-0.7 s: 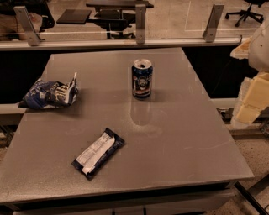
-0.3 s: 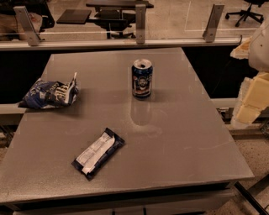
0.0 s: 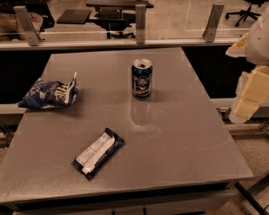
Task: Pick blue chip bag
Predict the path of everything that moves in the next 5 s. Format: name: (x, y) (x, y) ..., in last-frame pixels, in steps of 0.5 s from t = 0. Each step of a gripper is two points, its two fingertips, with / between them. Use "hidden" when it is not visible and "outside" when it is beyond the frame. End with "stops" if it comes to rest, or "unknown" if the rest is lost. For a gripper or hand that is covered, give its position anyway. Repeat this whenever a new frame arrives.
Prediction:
robot gripper: (236, 121)/(227, 54) (202, 99)/(196, 38) (167, 84)/(163, 27) (134, 83)/(128, 32) (107, 88)/(100, 39) (86, 95)/(80, 48) (71, 102)/(65, 57) (62, 106)/(57, 64) (56, 109)/(52, 70) (53, 110)/(51, 79) (54, 107)/(52, 91)

